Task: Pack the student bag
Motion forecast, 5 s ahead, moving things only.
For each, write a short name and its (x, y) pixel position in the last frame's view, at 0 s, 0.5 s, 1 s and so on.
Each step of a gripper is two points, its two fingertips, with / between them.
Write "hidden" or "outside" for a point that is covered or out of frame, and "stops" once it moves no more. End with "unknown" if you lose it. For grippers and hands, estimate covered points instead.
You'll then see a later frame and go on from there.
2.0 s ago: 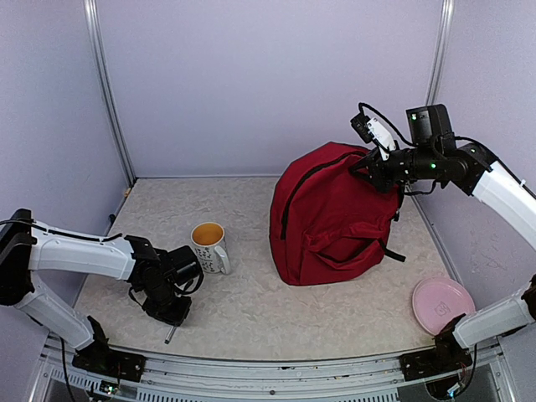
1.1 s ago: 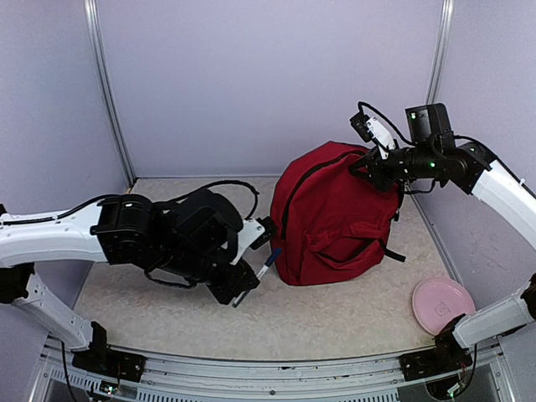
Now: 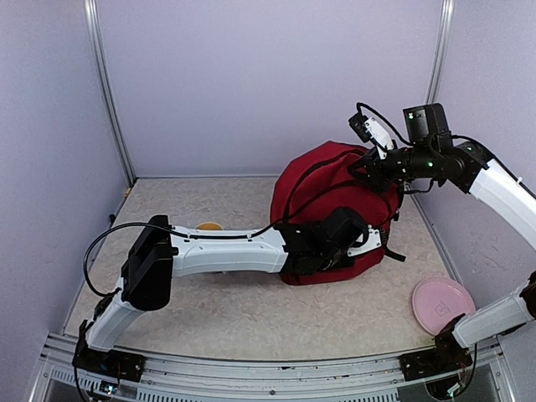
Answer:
red backpack: (333, 214) (334, 215) (333, 215) (332, 215) (328, 210) (320, 205) (321, 206) (319, 207) (314, 208) (311, 209) (309, 209)
robot's left gripper: (346, 237)/(347, 241) (334, 242)/(335, 264) (345, 217)/(353, 253) (286, 153)/(319, 182) (296, 179)/(298, 180) (288, 170)/(289, 172) (291, 172)/(292, 173) (291, 171)/(292, 173) (280, 160)/(282, 161) stops
robot's right gripper: (348, 169)/(350, 168) (349, 170)/(350, 169) (349, 169)/(351, 167) (349, 168)/(350, 167) (354, 189)/(374, 167) (371, 215)/(392, 201) (365, 206)/(381, 192) (364, 205)/(364, 205) (354, 229)/(354, 229) (364, 232)/(377, 224) (335, 232)/(349, 223)

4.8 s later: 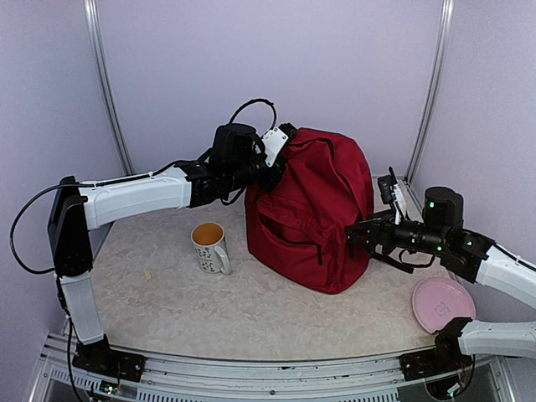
red backpack: (311, 209) (306, 209) (305, 209) (303, 209) (301, 209) (302, 209) (302, 212) (301, 215) (305, 214) (311, 211) (312, 211)
robot's left gripper: (282, 160)/(284, 161) (266, 148)/(288, 164) (240, 148)/(276, 169) (292, 257)/(310, 266) (309, 261)/(318, 263) (309, 257)/(309, 257) (306, 259)/(306, 259) (299, 252)/(300, 252) (296, 248)/(296, 249) (297, 251)/(297, 251) (299, 245)/(299, 245)
robot's right gripper: (345, 230)/(362, 220) (339, 226)/(339, 226) (339, 224)/(340, 224) (334, 226)/(335, 226) (335, 225)/(335, 225) (337, 226)/(338, 226) (326, 247)/(334, 241) (315, 254)/(320, 244) (313, 242)/(323, 236) (312, 244)/(319, 240) (318, 241)/(319, 240)

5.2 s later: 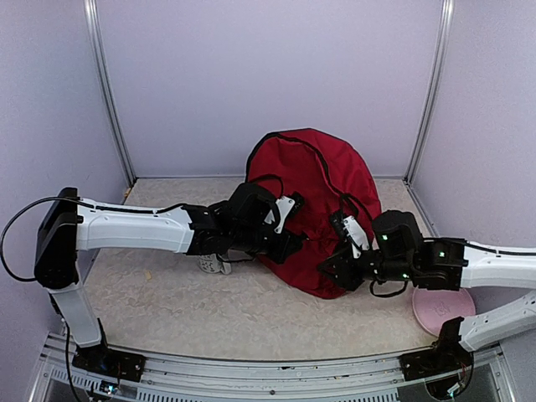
robot's left gripper: (299, 246)/(299, 246) (300, 247)/(300, 247) (291, 237)/(291, 238) (279, 229)/(279, 230) (293, 244)/(293, 244) (295, 240)/(296, 240) (297, 241)/(297, 241) (296, 237)/(296, 237) (285, 232)/(285, 232) (256, 215)/(256, 215) (249, 207)/(250, 207)
robot's right gripper: (318, 266)/(326, 260) (326, 255)/(348, 251) (334, 247)/(334, 247) (354, 248)/(354, 248) (339, 249)/(341, 242) (312, 249)/(319, 229) (324, 230)/(327, 220) (319, 237)/(321, 222) (323, 229)/(323, 229) (349, 235)/(349, 235) (351, 232)/(351, 232)

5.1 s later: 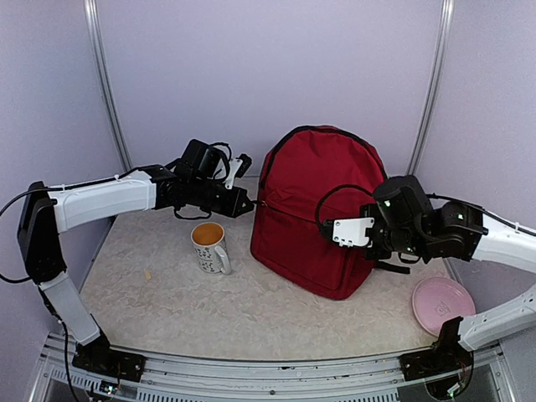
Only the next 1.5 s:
red backpack: (320, 212) (319, 226) (318, 241) (318, 244)
robot's left gripper: (251, 207)/(251, 207) (261, 206)/(261, 206) (246, 218)/(273, 229) (145, 165)/(174, 157)
robot's right gripper: (351, 226)/(351, 226) (362, 207)/(362, 207) (366, 201)/(389, 176) (407, 179)/(433, 183)

